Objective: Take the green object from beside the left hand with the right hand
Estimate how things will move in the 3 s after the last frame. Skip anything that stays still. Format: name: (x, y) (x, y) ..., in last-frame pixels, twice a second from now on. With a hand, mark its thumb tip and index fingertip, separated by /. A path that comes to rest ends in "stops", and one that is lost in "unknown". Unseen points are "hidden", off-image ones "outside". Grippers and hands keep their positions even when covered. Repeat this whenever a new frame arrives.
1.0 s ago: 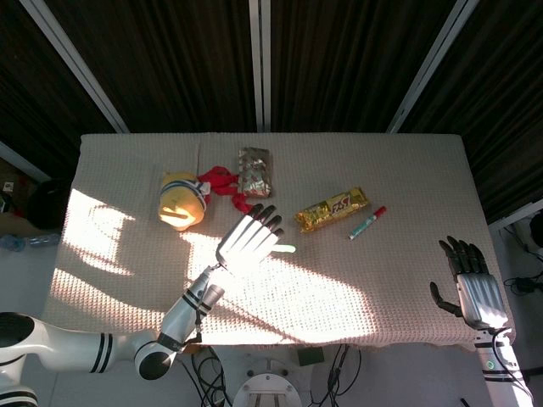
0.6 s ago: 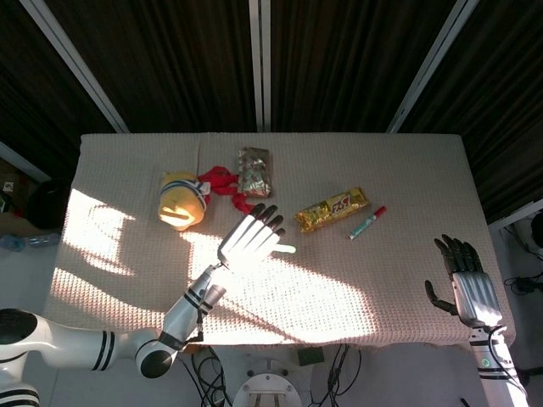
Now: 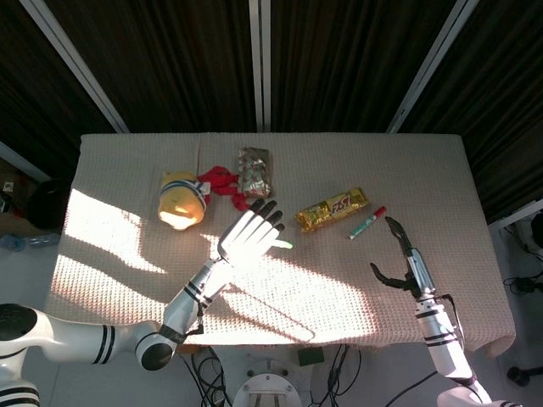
light green pen cap: (284, 244) (284, 242) (285, 243) (285, 244) (284, 245) (287, 242) (300, 242)
left robot hand: (268, 240)/(283, 226) (268, 237)/(283, 224) (269, 238)/(284, 226) (269, 240)/(285, 227) (269, 240)/(285, 227) (267, 239)/(283, 226) (257, 237)/(273, 221)
right robot hand: (372, 264)/(386, 218) (296, 252)/(298, 223) (289, 251)/(283, 233) (292, 248)/(285, 237) (290, 248)/(286, 242) (294, 244)/(290, 239) (309, 242)/(304, 237)

